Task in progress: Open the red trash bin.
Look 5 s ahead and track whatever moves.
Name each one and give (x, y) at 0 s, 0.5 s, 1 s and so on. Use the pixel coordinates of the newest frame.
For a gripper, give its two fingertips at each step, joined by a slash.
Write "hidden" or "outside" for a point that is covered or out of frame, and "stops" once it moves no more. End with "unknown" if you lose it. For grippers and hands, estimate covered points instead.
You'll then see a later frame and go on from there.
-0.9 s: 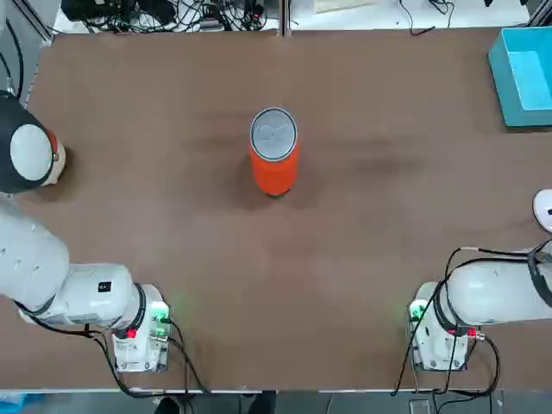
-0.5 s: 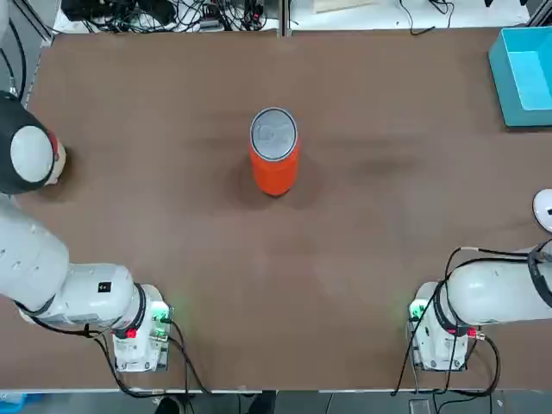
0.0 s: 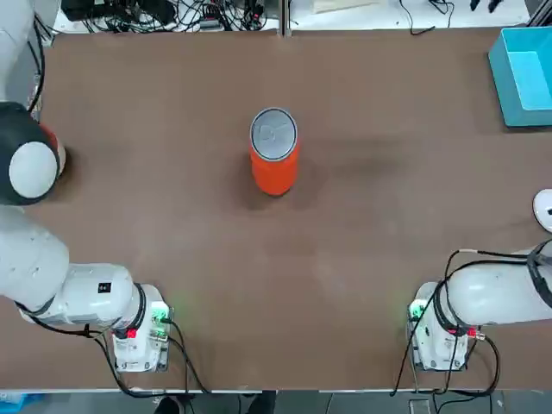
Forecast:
left gripper: outside (189, 59)/(206, 42) (231, 90)/(234, 86) (242, 110)/(245, 107) (246, 117)/(249, 115) (248, 120)/(251, 119) stops
right gripper: (473, 10)/(491, 12) (403, 30)/(405, 29) (330, 85)/(333, 85) (307, 111)/(310, 110) (296, 125)/(298, 125) (291, 130)/(293, 130) (287, 134)/(290, 133) (286, 136)/(288, 135) (285, 139)/(288, 138) (285, 135)/(287, 134) (292, 115)/(295, 114)

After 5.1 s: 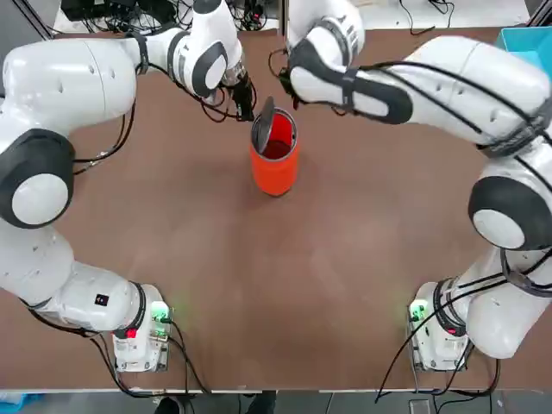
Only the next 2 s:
left gripper: (250, 121)/(253, 119) (235, 100)/(238, 97) outside outside outside
right gripper: (294, 110)/(297, 109) (361, 43)/(363, 42) outside outside outside

